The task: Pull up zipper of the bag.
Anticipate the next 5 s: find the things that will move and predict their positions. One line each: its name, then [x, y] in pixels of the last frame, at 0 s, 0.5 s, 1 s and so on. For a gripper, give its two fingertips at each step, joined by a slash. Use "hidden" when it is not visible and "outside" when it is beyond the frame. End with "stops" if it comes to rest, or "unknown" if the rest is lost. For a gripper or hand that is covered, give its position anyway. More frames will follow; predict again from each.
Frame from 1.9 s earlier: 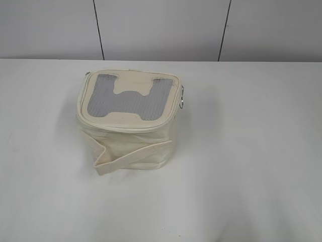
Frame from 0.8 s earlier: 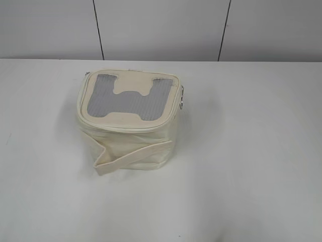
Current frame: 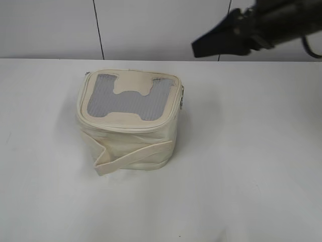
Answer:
metal ring zipper pull: [87, 76] [87, 76] [84, 81] [83, 80] [83, 80] [83, 80] [81, 80] [77, 79] [72, 79] [66, 92] [71, 96]
robot's left gripper: outside outside outside outside [30, 34]/[35, 31] [62, 74]/[68, 83] [77, 77]/[83, 89] [89, 85]/[90, 88] [73, 91]/[73, 91] [44, 127]/[44, 127] [42, 147]/[42, 147]
robot's right gripper: [189, 46]/[202, 43] [116, 55]/[126, 49] [112, 74]/[115, 72] [113, 76]/[114, 76] [113, 77]/[114, 77] [113, 77]/[114, 77] [113, 77]/[114, 77] [113, 77]/[114, 77] [113, 76]/[115, 76] [109, 78]/[110, 78] [114, 74]/[115, 74]

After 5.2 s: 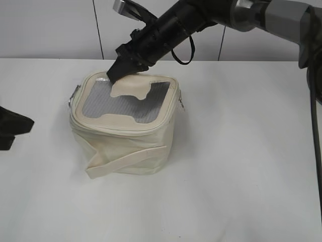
metal ring zipper pull: [73, 97] [73, 97] [73, 96] [76, 96] [76, 95] [69, 96] [64, 93] [66, 81] [67, 82] [64, 100] [62, 121]
robot's left gripper: [30, 128]/[31, 128] [40, 105]/[53, 114] [61, 99]/[71, 108] [71, 94]/[80, 104] [81, 99]/[81, 99] [64, 102]/[64, 103] [56, 98]/[56, 99] [60, 82]/[60, 82] [61, 73]/[61, 73] [51, 95]/[51, 95] [59, 127]/[59, 127]

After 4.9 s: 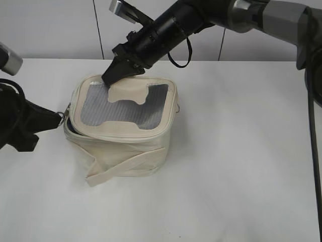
metal ring zipper pull: [62, 116] [62, 144] [102, 154] [128, 154] [125, 155] [124, 155] [124, 155] [125, 155] [125, 153] [126, 152] [127, 151]
robot's left gripper: [58, 122]/[58, 122] [54, 155]/[54, 155] [105, 169]/[105, 169] [130, 167]/[130, 168] [88, 137]/[98, 146] [92, 60]/[99, 63] [150, 63]/[155, 70] [149, 78]/[154, 85] [151, 83]/[152, 84] stops
robot's right gripper: [110, 77]/[111, 77] [110, 77]/[111, 77] [110, 78]/[112, 78] [111, 78]/[112, 79] [153, 50]/[162, 52] [210, 72]/[217, 74] [208, 106]/[225, 104] [199, 106]/[215, 102] [184, 121]/[199, 112] [173, 113]/[185, 105] [171, 109]/[180, 103]

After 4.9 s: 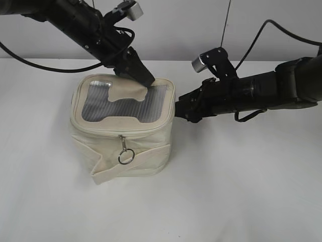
cream fabric bag: [122, 126] [126, 124] [130, 122] [133, 119] [135, 116] stops
metal ring zipper pull: [126, 152] [132, 148] [139, 145] [140, 141] [138, 136] [140, 136] stops
metal ring zipper pull: [176, 106] [181, 114] [187, 121] [173, 128] [145, 136] stops
robot's left gripper: [151, 83]/[152, 83] [151, 83]/[152, 83] [153, 81]/[154, 82] [158, 71]/[159, 71] [161, 73]/[162, 73] [155, 63]/[162, 65] [113, 36]/[121, 37] outside stops
robot's right gripper: [171, 110]/[182, 103] [175, 105]/[175, 105] [195, 122]/[195, 122] [178, 146]/[178, 146] [128, 158]/[128, 158] [121, 186]/[136, 176] [219, 186]/[239, 174] outside stops

